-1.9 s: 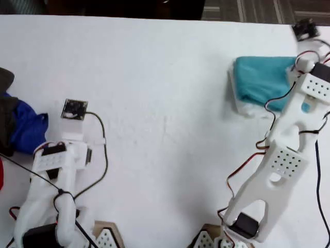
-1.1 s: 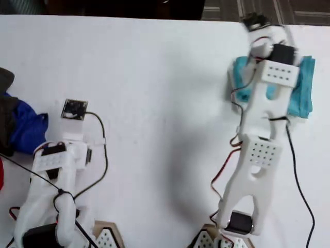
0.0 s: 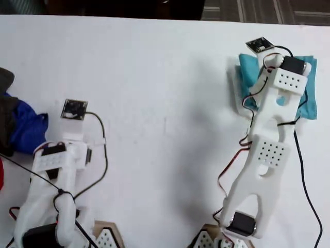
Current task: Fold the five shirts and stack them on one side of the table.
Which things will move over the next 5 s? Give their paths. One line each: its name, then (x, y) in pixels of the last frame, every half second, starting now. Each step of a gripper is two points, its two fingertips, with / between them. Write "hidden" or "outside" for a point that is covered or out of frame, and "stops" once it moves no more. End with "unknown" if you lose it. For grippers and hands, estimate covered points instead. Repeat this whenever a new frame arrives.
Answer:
right gripper: (263, 101)/(268, 98) (267, 98)/(273, 95) (272, 95)/(277, 92) (276, 92)/(282, 89) (290, 110)/(295, 110) (295, 117)/(301, 119) (292, 117)/(297, 119) (293, 113)/(298, 115) (292, 114)/(298, 115) (292, 116)/(297, 117) (291, 117)/(296, 117)

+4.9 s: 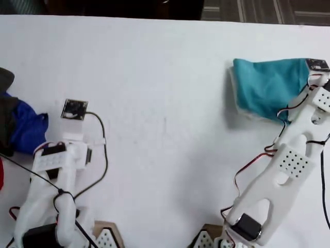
right gripper: (291, 117)/(296, 118) (289, 116)/(294, 116) (294, 111)/(300, 112) (300, 102)/(303, 105) (306, 92)/(307, 97) (306, 92)/(308, 97) (307, 96)/(311, 99) (316, 85)/(320, 88) (297, 81)/(303, 82) (296, 87)/(302, 89) (299, 89)/(305, 90)

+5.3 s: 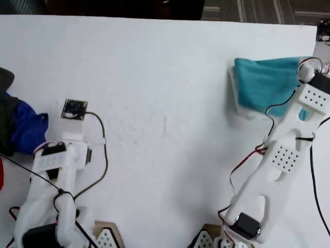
black printed shirt: (4, 114) (4, 114) (4, 114) (4, 114) (4, 114) (19, 111) (59, 114) (129, 132) (128, 134) (122, 137) (117, 140)
left gripper: (68, 161)/(74, 162) outside outside outside outside outside (51, 106)/(57, 108) (118, 126)/(124, 130) (89, 108)/(109, 113) (77, 116)/(92, 119) (64, 124)/(76, 126)
right gripper: (304, 85)/(310, 86) (290, 76)/(296, 77) (276, 67)/(282, 68) (244, 95)/(250, 93) (232, 112)/(238, 109) (242, 122)/(248, 119) (255, 130)/(262, 129) (256, 131)/(262, 130) (256, 131)/(262, 130) (222, 142)/(230, 138) (188, 153)/(199, 147)

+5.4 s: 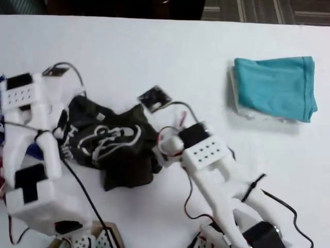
black printed shirt: (112, 142) (103, 149) (107, 151) (123, 145) (146, 131) (148, 132) (147, 132) (142, 131) (134, 135) (129, 138) (128, 138)
left gripper: (55, 130)/(63, 131) (43, 152)/(50, 154) (41, 149)/(51, 150) (48, 129)/(63, 129) (68, 110)/(87, 110) (92, 101)/(110, 104) (91, 101)/(103, 103) (83, 96)/(88, 97) (59, 109)/(65, 110) (49, 123)/(54, 123) (49, 123)/(55, 124)
right gripper: (160, 162)/(173, 154) (150, 171)/(158, 166) (159, 156)/(164, 152) (183, 127)/(187, 123) (211, 109)/(217, 105) (221, 108)/(231, 103) (233, 116)/(247, 110) (217, 124)/(230, 119) (182, 132)/(195, 126) (169, 140)/(179, 135) (178, 144)/(184, 141)

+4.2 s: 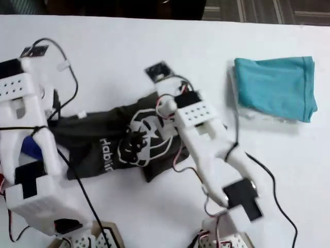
black printed shirt: (131, 138) (127, 138) (133, 138) (145, 137) (150, 139) (150, 144) (151, 148) stops
left gripper: (49, 121)/(55, 122) (49, 124)/(54, 124) (51, 120)/(57, 121) (55, 114)/(61, 114) (56, 120)/(62, 120) (56, 134)/(62, 135) (56, 148)/(61, 150) stops
right gripper: (165, 138)/(178, 131) (171, 141)/(180, 137) (185, 148)/(191, 144) (204, 157)/(210, 153) (208, 149)/(215, 145) (201, 130)/(212, 126) (194, 111)/(208, 106) (172, 116)/(186, 111) (176, 133)/(186, 129) (178, 116)/(189, 111) (172, 111)/(182, 107)

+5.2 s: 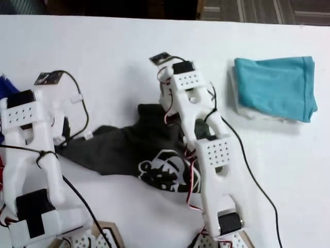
black printed shirt: (151, 150) (150, 141) (146, 109) (146, 88) (161, 107) (144, 138) (146, 141) (148, 143) (150, 146) (152, 128) (154, 110)
left gripper: (55, 147)/(61, 149) (58, 136)/(63, 137) (57, 87)/(63, 88) (51, 70)/(57, 71) (60, 115)/(65, 117) (71, 152)/(76, 155) (71, 155)/(77, 157) (72, 157)/(78, 160) (73, 159)/(78, 162) (70, 148)/(76, 151) (68, 137)/(74, 140)
right gripper: (168, 113)/(177, 109) (180, 87)/(186, 85) (195, 56)/(201, 53) (207, 51)/(213, 48) (207, 67)/(213, 65) (204, 155)/(210, 151) (202, 151)/(208, 147) (201, 147)/(207, 143) (199, 143)/(205, 139) (196, 115)/(202, 112) (192, 88)/(199, 85)

